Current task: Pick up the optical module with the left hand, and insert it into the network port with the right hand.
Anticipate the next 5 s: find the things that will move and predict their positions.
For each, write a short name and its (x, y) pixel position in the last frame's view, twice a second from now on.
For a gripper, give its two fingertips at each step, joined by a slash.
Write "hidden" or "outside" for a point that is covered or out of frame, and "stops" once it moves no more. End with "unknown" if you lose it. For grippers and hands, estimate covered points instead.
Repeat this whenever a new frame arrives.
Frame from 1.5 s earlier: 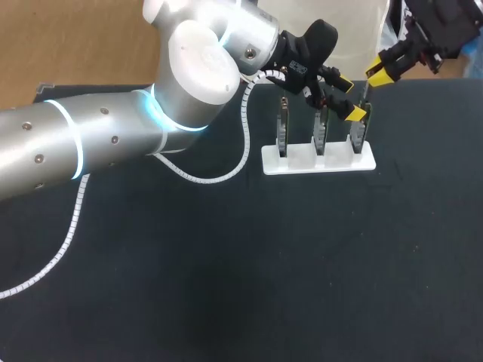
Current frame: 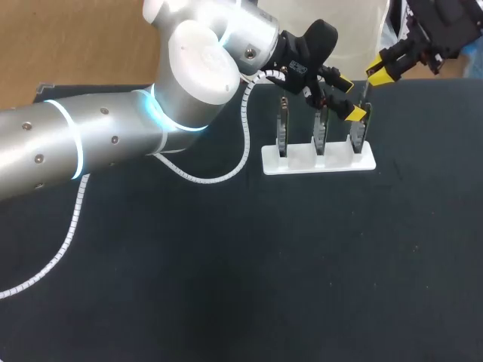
small silver optical module: (366, 89) (366, 90) (367, 90) (366, 92) (366, 92) (367, 91) (367, 91) (367, 91) (367, 92) (366, 98) (364, 105)
robot's right gripper: (370, 80)/(368, 75) (371, 81)/(369, 76) (371, 83)/(369, 78) (370, 86)/(369, 81) (373, 90)/(367, 68) (393, 85)/(382, 54) (381, 68)/(377, 58) (370, 68)/(370, 68) (366, 72)/(366, 72) (365, 82)/(365, 81) (364, 88)/(364, 88)

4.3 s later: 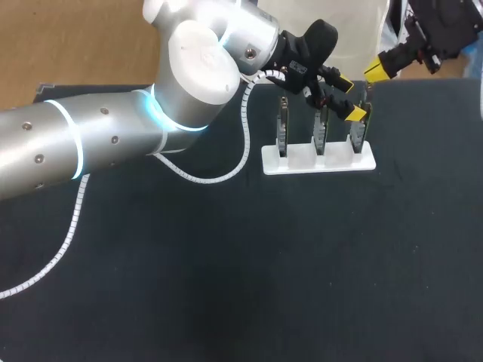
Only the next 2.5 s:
small silver optical module: (367, 94) (365, 104) stops
robot's right gripper: (366, 77)/(366, 77) (365, 88)/(364, 87) (363, 89)/(363, 89) (363, 91)/(363, 91) (363, 92)/(363, 92) (364, 81)/(364, 81)

